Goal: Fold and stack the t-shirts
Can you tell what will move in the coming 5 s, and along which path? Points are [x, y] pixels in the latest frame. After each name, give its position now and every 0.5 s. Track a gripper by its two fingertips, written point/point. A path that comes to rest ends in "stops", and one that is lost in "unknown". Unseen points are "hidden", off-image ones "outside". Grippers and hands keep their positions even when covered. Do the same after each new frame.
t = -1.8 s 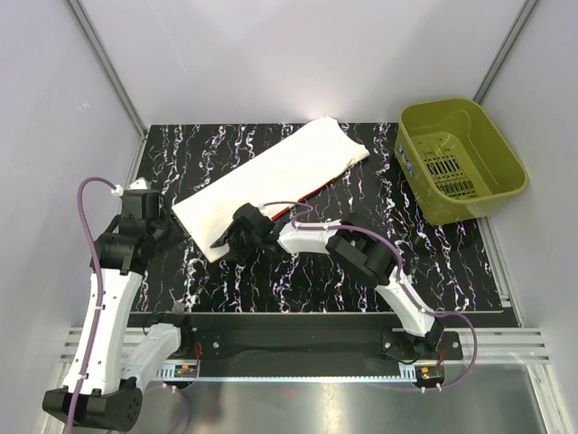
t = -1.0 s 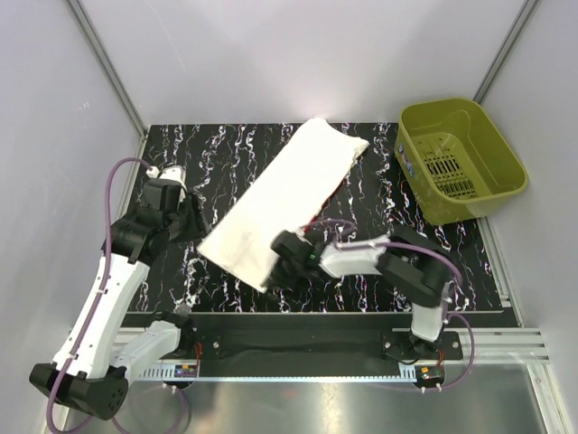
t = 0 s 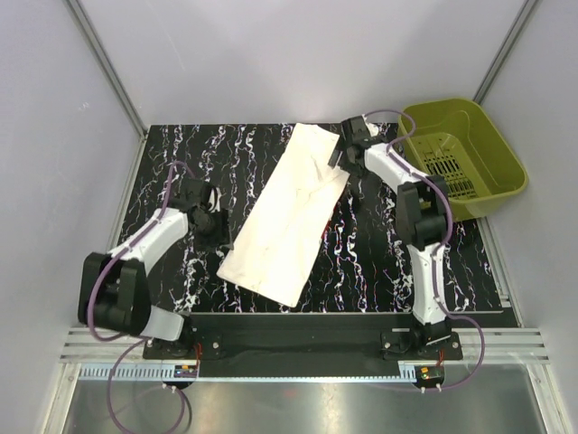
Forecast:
robot's left gripper: [216, 249]/[232, 247] [219, 255]/[234, 251] [235, 263]/[235, 263] [243, 282]/[252, 277] [251, 226]/[263, 221] [282, 191]/[283, 191] [290, 193]/[290, 193] [297, 194]/[297, 194] [297, 194]/[297, 194] [297, 197]/[298, 197] [270, 199]/[280, 197]
robot's right gripper: [335, 168]/[355, 176] [348, 156]/[363, 163] [344, 152]/[345, 153] [333, 147]/[343, 152] [336, 147]/[349, 156] [312, 180]/[313, 181] [316, 200]/[316, 200] [312, 200]/[312, 200] [307, 196]/[307, 196] [305, 196]/[305, 196] [318, 196]/[331, 203]

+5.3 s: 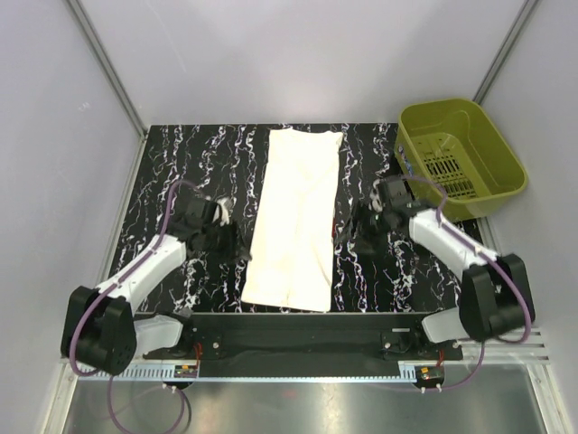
white t-shirt with red print: [295, 220] [295, 220] [295, 220] [295, 220] [295, 220] [295, 220] [296, 220] [299, 223] [300, 198] [301, 189] [302, 186]
robot's left gripper: [240, 259]/[251, 256] [232, 279]/[243, 273] [236, 291]/[245, 285] [234, 296]/[245, 289] [230, 297]/[243, 289] [237, 297]/[247, 290] [247, 296]/[247, 296] [257, 290]/[257, 290] [265, 210]/[265, 210] [266, 199]/[266, 199] [267, 192]/[267, 192]
robot's right gripper: [336, 241]/[351, 249] [329, 295]/[341, 304] [325, 298]/[334, 304] [323, 300]/[330, 305] [323, 301]/[329, 306] [322, 302]/[326, 305] [328, 305]/[328, 305] [335, 297]/[335, 297] [336, 218]/[336, 218] [336, 198]/[336, 198] [334, 194]/[334, 194]

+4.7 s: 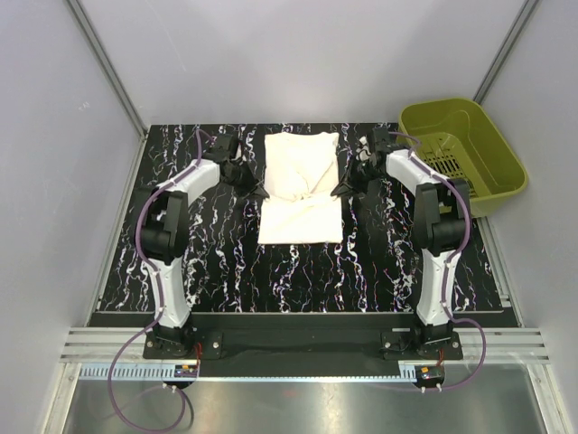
robot's left gripper: [267, 196]/[267, 196] [268, 189]/[268, 188] [254, 169]/[264, 164] [295, 201]/[297, 200] [300, 196]/[302, 196] [297, 181]/[298, 180] [295, 174]/[297, 173] [308, 169]/[310, 167] [309, 172]/[310, 171] [307, 172]/[308, 171] [300, 169]/[304, 166]
robot's right gripper: [334, 196]/[334, 196] [336, 191]/[336, 191] [344, 174]/[352, 178] [319, 202]/[319, 202] [316, 198]/[316, 198] [330, 178]/[330, 178] [324, 160]/[324, 160] [320, 181]/[320, 181] [325, 179]/[325, 179] [323, 155]/[323, 155] [326, 169]/[326, 169]

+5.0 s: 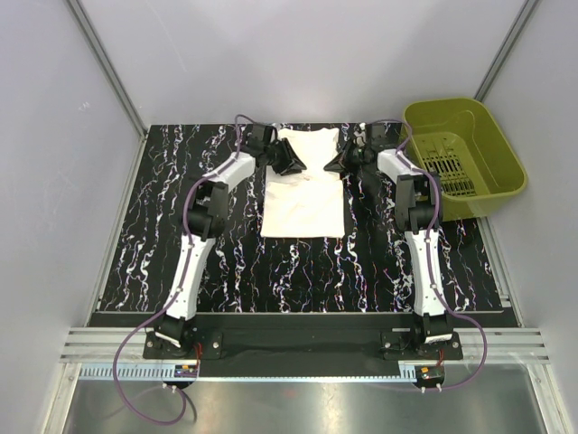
robot's left gripper: [300, 170]/[304, 167] [318, 177]/[318, 177] [314, 190]/[315, 189] [296, 186]/[297, 185] [279, 216]/[279, 216] [270, 227]/[270, 227] [264, 235]/[264, 235] [256, 225]/[257, 225] [272, 199]/[272, 199] [264, 202]/[266, 201] [267, 228]/[268, 228]
robot's right gripper: [326, 169]/[326, 169] [332, 166]/[332, 166] [326, 216]/[326, 216] [317, 213]/[317, 213] [297, 220]/[297, 220] [303, 233]/[303, 233] [328, 238]/[328, 238] [334, 228]/[334, 228] [320, 195]/[320, 195] [331, 183]/[331, 183] [324, 212]/[324, 212]

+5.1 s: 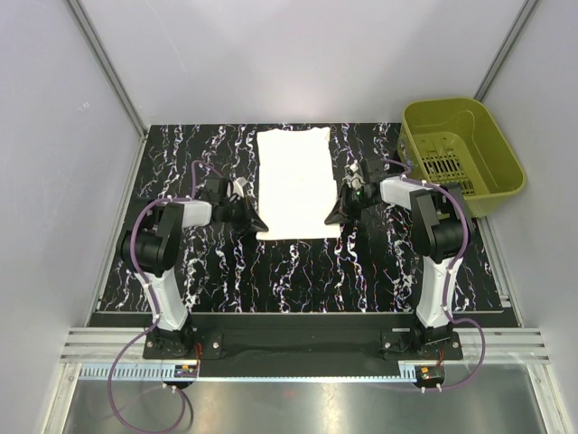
white t-shirt with red print: [297, 184] [294, 192] [290, 211] [287, 227] [287, 226] [288, 219] stops
robot's left gripper: [267, 229]/[267, 229] [264, 243]/[264, 243] [252, 284]/[255, 283] [255, 248]/[259, 245] [247, 265]/[252, 263] [242, 277]/[246, 274] [237, 280]/[246, 275] [233, 286]/[245, 278] [234, 289]/[249, 278] [243, 282]/[251, 275] [245, 283]/[254, 273]
robot's right gripper: [326, 222]/[326, 222] [329, 243]/[329, 243] [334, 281]/[334, 281] [319, 183]/[319, 183] [307, 180]/[307, 180] [305, 168]/[305, 168] [304, 157]/[304, 157] [304, 158]/[304, 158] [305, 137]/[324, 147] [322, 191]/[333, 200] [338, 256]/[349, 263]

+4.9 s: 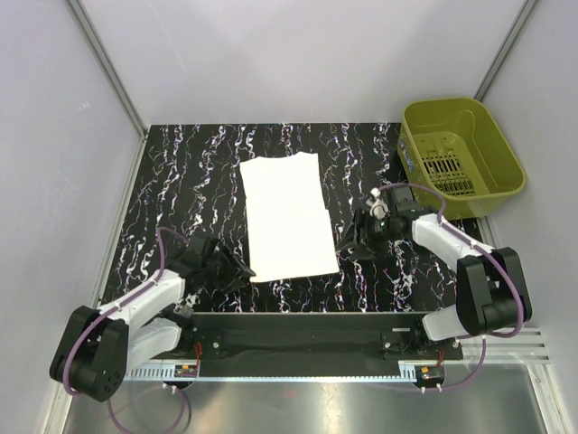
white t-shirt with red print: [288, 219] [288, 219] [288, 219] [288, 219] [288, 219] [286, 219] [285, 245] [285, 272] [282, 263] [281, 249] [279, 246]
robot's left gripper: [244, 284]/[254, 274] [249, 281]/[258, 271] [250, 281]/[255, 274] [253, 277]/[253, 277] [253, 277]/[253, 277] [250, 278]/[250, 278] [255, 300]/[255, 300] [255, 345]/[255, 345] [250, 306]/[250, 306] [244, 263]/[244, 263] [236, 242]/[237, 242]
robot's right gripper: [337, 249]/[349, 257] [338, 271]/[345, 276] [336, 267]/[343, 273] [334, 265]/[341, 271] [332, 265]/[337, 270] [335, 268]/[335, 268] [333, 289]/[333, 289] [345, 325]/[345, 325] [330, 301]/[330, 301] [323, 260]/[323, 260] [318, 234]/[318, 234]

